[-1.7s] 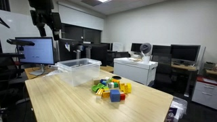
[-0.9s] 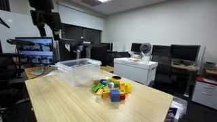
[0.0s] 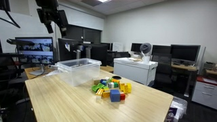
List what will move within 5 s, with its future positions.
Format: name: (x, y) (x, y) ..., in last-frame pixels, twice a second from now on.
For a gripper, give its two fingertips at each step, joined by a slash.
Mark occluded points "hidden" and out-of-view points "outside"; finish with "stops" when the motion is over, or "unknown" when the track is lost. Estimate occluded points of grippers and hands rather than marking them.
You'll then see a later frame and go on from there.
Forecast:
tan wooden block: (96, 82) (96, 82) (96, 82) (96, 82) (96, 82) (96, 82) (96, 82) (96, 82) (100, 82) (98, 63) (86, 61)
gripper: (64, 36)/(52, 34) (64, 36)/(52, 33) (73, 44)/(62, 42) (94, 65)/(84, 64) (97, 73)/(88, 72) (96, 75)/(87, 73) (97, 79)/(89, 78) (100, 82)/(93, 81) (104, 81)/(96, 81) (104, 62)/(97, 62) (87, 56)/(79, 55)

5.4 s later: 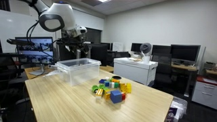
yellow and white brick piece: (99, 94) (99, 94) (99, 94) (99, 94) (99, 94) (99, 94) (99, 94) (102, 88) (93, 61) (79, 65) (77, 78)
gripper: (86, 56)/(76, 55) (101, 54)/(91, 53) (110, 76)/(100, 74) (107, 92)/(97, 89) (100, 99)/(89, 96) (103, 96)/(93, 94) (103, 96)/(97, 95) (108, 89)/(104, 88) (97, 61)/(93, 61) (82, 59)/(77, 58) (92, 54)/(82, 53)

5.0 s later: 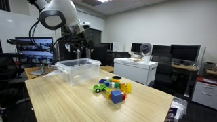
green toy car: (100, 88) (100, 88) (100, 88) (100, 88) (100, 88) (100, 88) (100, 88) (100, 86) (96, 60) (90, 84) (94, 97)
gripper: (92, 54)/(82, 53) (107, 73)/(99, 70) (102, 91)/(98, 85) (100, 82)/(97, 77) (99, 86)/(96, 81) (101, 90)/(98, 85) (102, 91)/(100, 88) (102, 90)/(100, 86) (100, 61)/(96, 59) (79, 55)/(73, 54) (83, 53)/(75, 51)

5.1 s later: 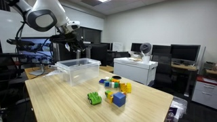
green toy car: (94, 98) (97, 102) (97, 103) (97, 103) (97, 103) (97, 103) (97, 103) (95, 97) (91, 81) (86, 65) (84, 63)
gripper: (85, 53)/(77, 52) (99, 72)/(91, 69) (105, 89)/(95, 88) (106, 90)/(93, 91) (101, 89)/(87, 93) (104, 93)/(90, 99) (105, 103)/(89, 110) (102, 104)/(91, 110) (103, 94)/(92, 98) (94, 64)/(85, 65) (86, 59)/(78, 60)

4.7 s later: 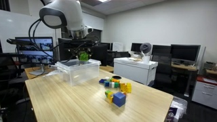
green toy car: (83, 57) (84, 68) (84, 77) (83, 77) stops
gripper: (89, 59)/(80, 60) (85, 59)/(77, 60) (92, 54)/(83, 55) (114, 60)/(104, 61) (120, 76)/(108, 77) (118, 79)/(105, 82) (114, 91)/(100, 96) (110, 93)/(99, 100) (113, 88)/(108, 96) (116, 94)/(110, 104) (120, 99)/(108, 108)

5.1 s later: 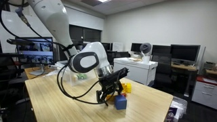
yellow and green brick piece: (111, 96) (110, 96) (107, 95) (107, 95) (107, 93) (111, 82) (97, 61) (85, 65) (82, 76) stops
gripper: (120, 99)/(107, 107) (116, 97)/(102, 101) (111, 95)/(98, 95) (112, 93)/(104, 92) (112, 93)/(109, 92) (118, 79)/(115, 79) (101, 57)/(98, 57) (81, 56)/(78, 56) (87, 53)/(80, 51) (106, 55)/(98, 53) (121, 77)/(114, 72)

